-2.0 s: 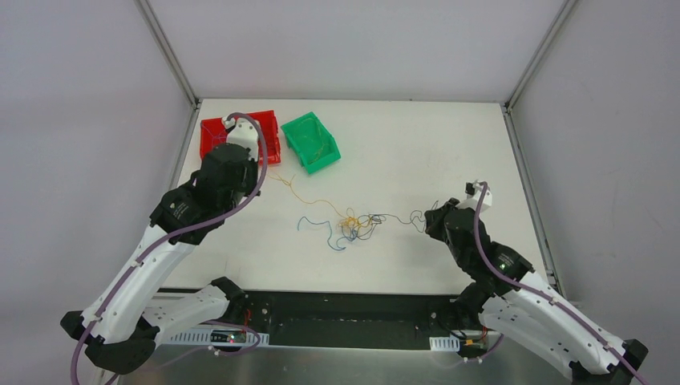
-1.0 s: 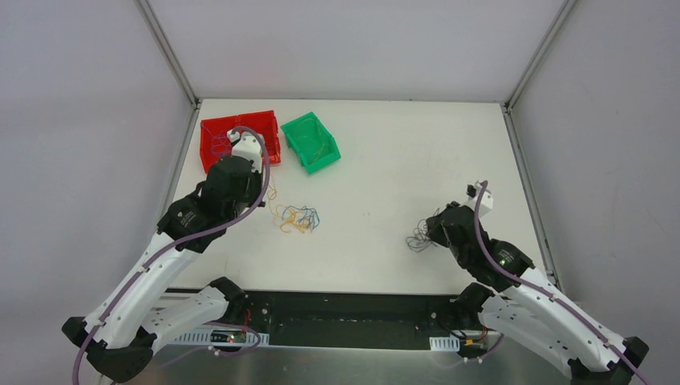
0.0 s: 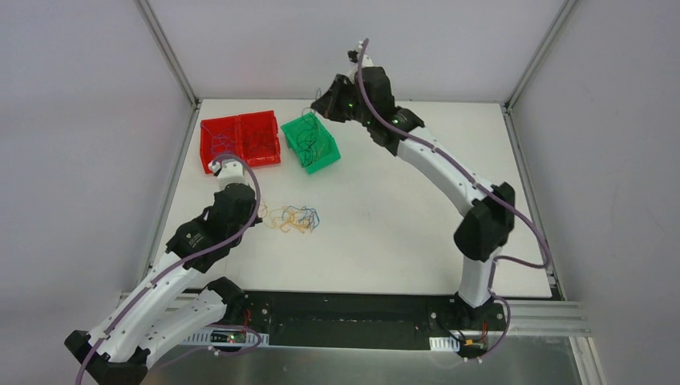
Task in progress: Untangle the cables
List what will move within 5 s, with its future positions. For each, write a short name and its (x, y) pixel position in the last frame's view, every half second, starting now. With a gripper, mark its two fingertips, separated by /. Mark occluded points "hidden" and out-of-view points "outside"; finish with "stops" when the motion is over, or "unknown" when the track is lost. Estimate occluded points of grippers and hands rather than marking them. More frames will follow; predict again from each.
black cable: (309, 130) (266, 130) (261, 131) (262, 138) (264, 143) stops
long yellow cable: (288, 219) (285, 218) (285, 218) (285, 218) (286, 218) (292, 218) (312, 209) (330, 202) (345, 206) (358, 210) (358, 210)
blue cable: (304, 217) (304, 217) (304, 217) (304, 217) (304, 217) (304, 217) (309, 217) (313, 217) (317, 220) stops
short yellow cable: (302, 222) (302, 222) (302, 222) (302, 222) (302, 222) (303, 222) (312, 222) (320, 221) (325, 221) stops
robot's left gripper: (250, 203)/(250, 203) (240, 202)/(240, 202) (236, 201)/(236, 201) (236, 202)/(237, 201) (241, 200)/(241, 200) (255, 194)/(255, 194) (303, 179)/(303, 179) (346, 164)/(346, 165) (286, 160)/(317, 173) (274, 149)/(293, 159) (283, 156)/(299, 169)
robot's right gripper: (314, 105)/(314, 105) (279, 96)/(279, 96) (270, 100)/(270, 100) (260, 114)/(270, 118) (267, 127)/(283, 133) (332, 124)/(352, 128) (368, 191)/(390, 191) (375, 194)/(395, 193) (403, 183)/(427, 188) (402, 184)/(426, 190) (399, 186)/(422, 191)

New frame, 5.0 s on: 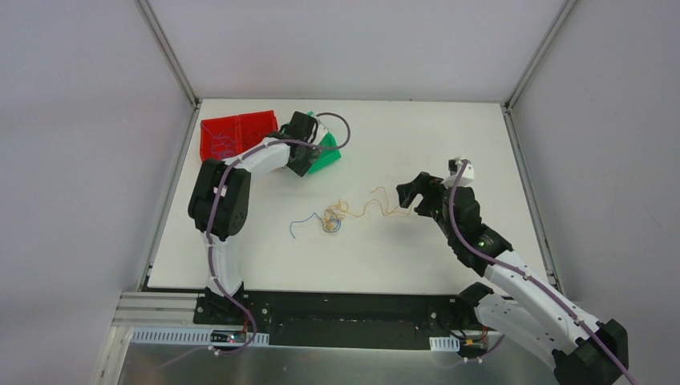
robot's left gripper: (283, 156)/(298, 169) (286, 157)/(287, 157) (257, 132)/(257, 132) (263, 144)/(263, 143) (261, 142)/(271, 141) (251, 115)/(277, 112) (281, 135)/(310, 137) (287, 182)/(317, 179) (311, 200)/(334, 202) (315, 207)/(332, 207) (312, 216)/(312, 216)
robot's right gripper: (399, 186)/(422, 191) (398, 187)/(422, 192) (395, 191)/(418, 196) (394, 194)/(418, 199) (394, 192)/(418, 198) (395, 195)/(419, 201) (393, 199)/(417, 205) (397, 209)/(417, 217) (377, 203)/(401, 213) (379, 208)/(399, 213) (397, 209)/(397, 209)

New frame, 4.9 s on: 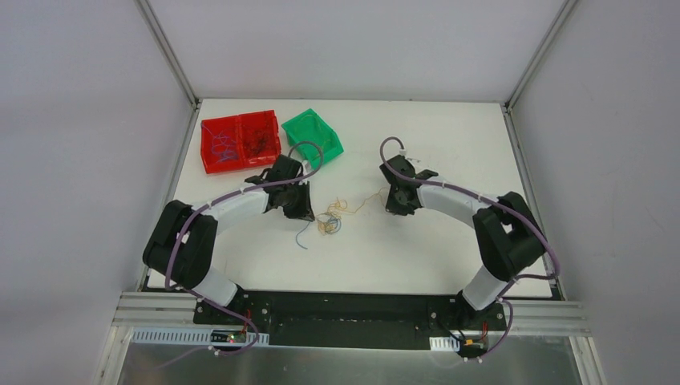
long yellow cable: (355, 207) (376, 202) (374, 213) (358, 215) (354, 216) (354, 216) (353, 215) (355, 211) (373, 210) (392, 214) (394, 217)
blue cable: (321, 227) (304, 211) (292, 212) (291, 217) (288, 217) (286, 218) (289, 217) (291, 216) (284, 218) stops
short yellow cable: (328, 223) (328, 203) (315, 206) (310, 209) (308, 210) (308, 210) (310, 211) (305, 211) (298, 212) (297, 214) (302, 217)
robot's left gripper: (314, 217)/(314, 217) (282, 205)/(283, 205) (256, 206)/(256, 206) (271, 210)/(271, 210) (275, 206)/(277, 205) (271, 206)/(286, 202) (295, 207)/(316, 203) (306, 208)/(306, 208) (275, 206)/(276, 206) (287, 210)/(289, 208) (278, 212)/(301, 204)
robot's right gripper: (395, 211)/(395, 211) (449, 198)/(449, 198) (471, 199)/(471, 199) (401, 193)/(420, 203) (362, 204)/(392, 204) (358, 210)/(386, 208) (365, 208)/(368, 208) (376, 208)/(376, 208) (414, 192)/(414, 192) (390, 191)/(418, 200) (398, 204)/(426, 212)

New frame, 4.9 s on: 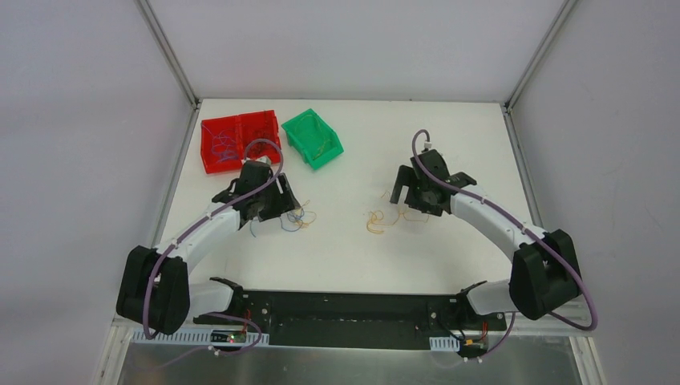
long yellow cable: (393, 217) (395, 216) (395, 216) (396, 219) (400, 230) (400, 231) (393, 223) (359, 186) (325, 150) (313, 144) (310, 156)
robot's left gripper: (281, 212)/(299, 205) (278, 203)/(304, 197) (282, 200)/(309, 196) (280, 202)/(307, 199) (279, 201)/(307, 198) (278, 200)/(306, 197) (275, 201)/(303, 198) (272, 201)/(300, 199) (262, 202)/(291, 198) (255, 209)/(285, 205) (256, 208)/(286, 205)
robot's right gripper: (394, 200)/(422, 209) (396, 200)/(426, 206) (384, 182)/(411, 187) (376, 204)/(402, 208) (372, 223)/(401, 221) (365, 225)/(393, 220) (372, 229)/(385, 226) (365, 212)/(365, 212) (310, 112)/(310, 112) (305, 140)/(305, 140) (301, 151)/(314, 154)

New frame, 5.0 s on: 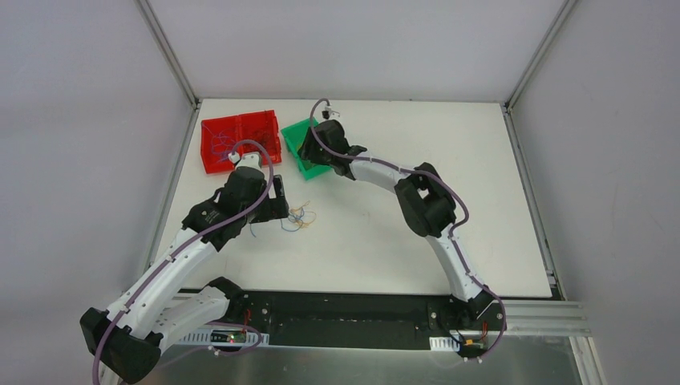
robot's left gripper: (256, 208)/(286, 205) (256, 207)/(286, 204) (255, 205)/(287, 202) (251, 203)/(284, 199) (266, 190)/(288, 182) (289, 176)/(307, 170) (293, 178)/(309, 174) (304, 173)/(307, 172) (303, 175)/(306, 175) (302, 169)/(307, 168) (303, 174)/(303, 174)
robot's right gripper: (301, 151)/(314, 154) (289, 147)/(311, 147) (315, 136)/(317, 136) (302, 132)/(309, 134) (329, 142)/(348, 146) (388, 161)/(409, 168) (392, 188)/(417, 197) stops

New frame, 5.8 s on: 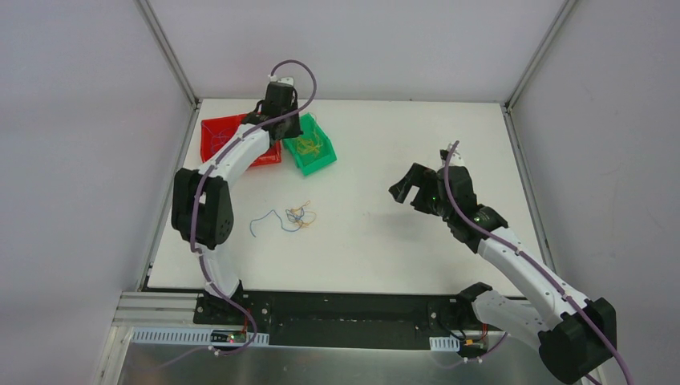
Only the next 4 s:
robot's left gripper: (297, 131)/(297, 131) (299, 147)/(299, 147) (294, 140)/(304, 141) (287, 126)/(309, 127) (272, 160)/(304, 159) (272, 214)/(297, 211) (266, 215)/(283, 209) (261, 216)/(280, 205) (270, 219)/(287, 208)
robot's right gripper: (391, 188)/(415, 197) (392, 188)/(416, 196) (391, 189)/(415, 198) (391, 190)/(415, 198) (388, 192)/(412, 200) (358, 213)/(377, 215) (320, 209)/(330, 209) (311, 216)/(311, 216) (324, 223)/(324, 223)

